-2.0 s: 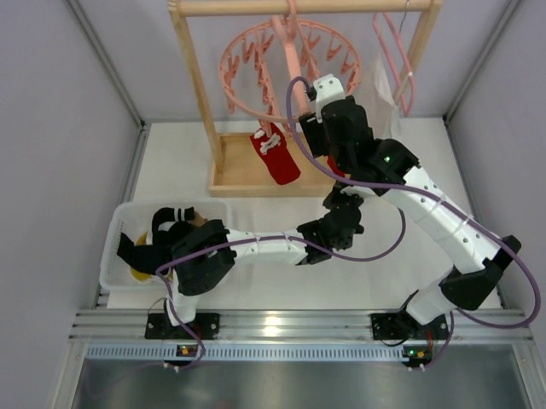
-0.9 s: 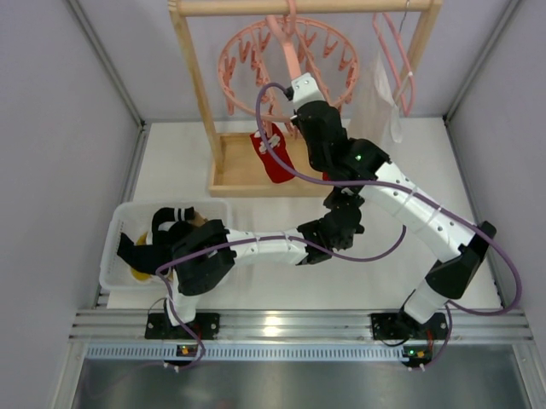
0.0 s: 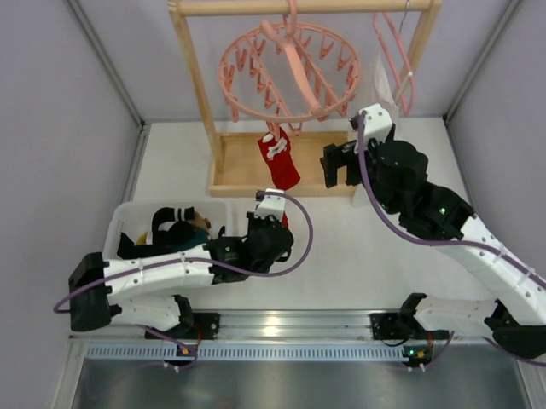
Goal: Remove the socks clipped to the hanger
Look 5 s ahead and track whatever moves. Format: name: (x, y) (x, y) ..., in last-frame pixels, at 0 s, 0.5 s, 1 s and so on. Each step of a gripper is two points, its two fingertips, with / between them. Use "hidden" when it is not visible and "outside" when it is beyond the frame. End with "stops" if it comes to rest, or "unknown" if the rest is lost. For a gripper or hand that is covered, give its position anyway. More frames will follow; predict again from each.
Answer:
red sock with white decoration: (279, 159) (277, 159) (270, 160) (272, 159) (269, 159) (272, 157) (287, 164) (317, 168) (330, 177) (335, 182) (336, 184)
red sock: (282, 222) (199, 197) (206, 227) stops
robot's left gripper: (267, 215)/(267, 215) (195, 205)/(195, 205) (175, 226)/(204, 212) (216, 203)/(244, 199) (253, 175)/(278, 183) (272, 174)/(284, 180) (298, 179)/(298, 179) (326, 195)/(326, 195) (342, 197)/(342, 197) stops
robot's right gripper: (321, 158)/(359, 143) (333, 174)/(370, 161) (332, 175)/(368, 163) (328, 180)/(364, 167) (323, 199)/(351, 178) (312, 211)/(334, 183) (321, 199)/(345, 175) (312, 140)/(346, 125) (295, 134)/(329, 121) (307, 132)/(335, 119) (309, 130)/(332, 118)

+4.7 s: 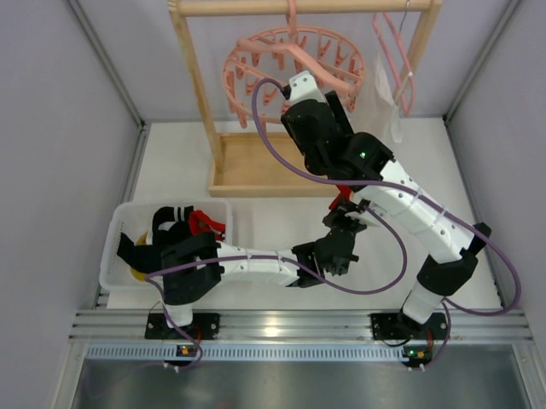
red sock with white decoration: (336, 182) (336, 184) (331, 191) (304, 204) (241, 200) hidden (170, 228) (168, 234) (160, 237) stops
robot's left gripper: (344, 195)/(344, 195) (345, 195)/(345, 195) (346, 197)/(346, 197) (300, 201)/(300, 201) (222, 198)/(222, 198) (151, 205)/(151, 205) (154, 242)/(154, 242) (145, 244)/(156, 223) (131, 205)/(157, 183) (159, 201)/(192, 195) (147, 219)/(183, 221)
robot's right gripper: (311, 130)/(337, 118) (311, 129)/(329, 119) (318, 123)/(323, 121) (304, 143)/(331, 129) (325, 169)/(363, 152) (322, 179)/(358, 163) (321, 189)/(355, 173) (322, 193)/(356, 176) (342, 193)/(379, 183) (383, 204)/(422, 201) (398, 214)/(438, 211)

